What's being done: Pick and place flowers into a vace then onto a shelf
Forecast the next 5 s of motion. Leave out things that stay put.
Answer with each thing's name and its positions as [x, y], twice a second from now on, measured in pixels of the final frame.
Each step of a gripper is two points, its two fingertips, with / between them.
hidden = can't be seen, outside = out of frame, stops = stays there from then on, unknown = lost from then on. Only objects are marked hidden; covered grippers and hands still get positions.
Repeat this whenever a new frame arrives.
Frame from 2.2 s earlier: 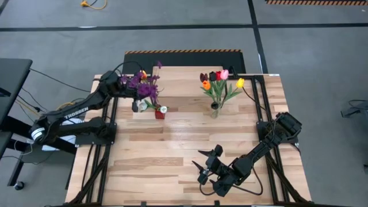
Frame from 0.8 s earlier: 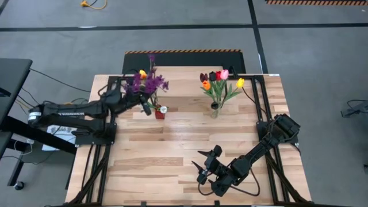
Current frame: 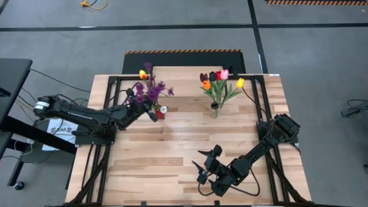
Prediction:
purple flower bunch: [152, 90] [153, 91] [153, 92] [154, 95] [155, 96] [155, 98] [156, 100] stops
robot's left gripper: [157, 93]/[157, 93] [157, 93]/[157, 93] [157, 94]/[157, 94] [159, 96]/[159, 96] [158, 96]/[159, 97] [159, 96]/[162, 99] [158, 96]/[162, 101] [155, 98]/[159, 103] [152, 102]/[155, 107] [150, 106]/[151, 111] [146, 107]/[148, 112]

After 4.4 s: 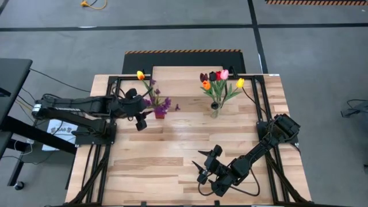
robot's left gripper: [150, 105]/[152, 110] [146, 106]/[147, 112] [144, 108]/[145, 114] [137, 100]/[138, 106] [130, 93]/[131, 98] [129, 109]/[129, 113] [130, 111]/[130, 115] [135, 123]/[134, 127] [134, 131]/[132, 135] stops
robot's right gripper: [193, 161]/[198, 152] [193, 161]/[198, 152] [193, 161]/[198, 152] [193, 162]/[198, 152] [186, 153]/[192, 144] [210, 144]/[217, 134] [214, 133]/[222, 128] [213, 130]/[221, 127] [215, 126]/[224, 121] [226, 126]/[234, 120] [221, 134]/[227, 126]

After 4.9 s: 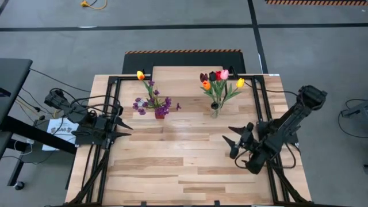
robot's right gripper: [223, 135]/[228, 127] [215, 125]/[222, 118] [215, 117]/[222, 111] [215, 114]/[224, 107] [214, 112]/[224, 105] [213, 109]/[222, 102] [212, 107]/[222, 100] [212, 106]/[221, 99] [212, 106]/[221, 100] stops

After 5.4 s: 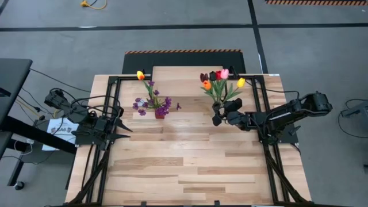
glass vase with tulips: [219, 91] [219, 91] [218, 92] [214, 94] [209, 94] [211, 92] [212, 88] [209, 79] [207, 69] [207, 60] [208, 52]
robot's right gripper: [212, 106]/[220, 100] [213, 106]/[219, 101] [213, 108]/[218, 103] [209, 111]/[214, 106] [207, 111]/[212, 106] [207, 111]/[211, 106] [209, 109]/[213, 104] [206, 103]/[210, 97] [206, 89]/[210, 82] [210, 75]/[214, 70] [206, 71]/[211, 66]

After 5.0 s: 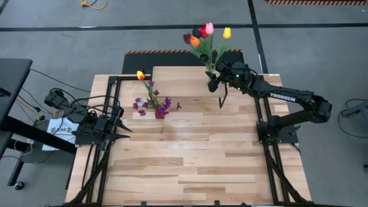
robot's left gripper: [133, 133]/[131, 137] [133, 133]/[131, 137] [133, 133]/[131, 137] [133, 132]/[131, 137] [135, 123]/[134, 127] [140, 122]/[140, 125] [136, 136]/[137, 139] [146, 136]/[147, 138] [152, 126]/[154, 128] [152, 124]/[155, 126] [153, 120]/[159, 124]
robot's right gripper: [206, 71]/[211, 67] [205, 72]/[210, 67] [205, 76]/[211, 69] [208, 78]/[214, 71] [213, 95]/[218, 86] [214, 116]/[217, 105] [219, 131]/[222, 120] [224, 137]/[228, 126] stops

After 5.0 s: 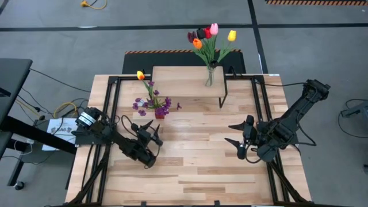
robot's left gripper: [153, 120]/[159, 124] [153, 119]/[159, 122] [143, 121]/[148, 126] [152, 132]/[154, 137] [150, 123]/[151, 126] [154, 126]/[155, 129] [153, 125]/[155, 130] [153, 123]/[157, 127] [150, 119]/[154, 122] [149, 117]/[154, 119] [151, 121]/[156, 124]

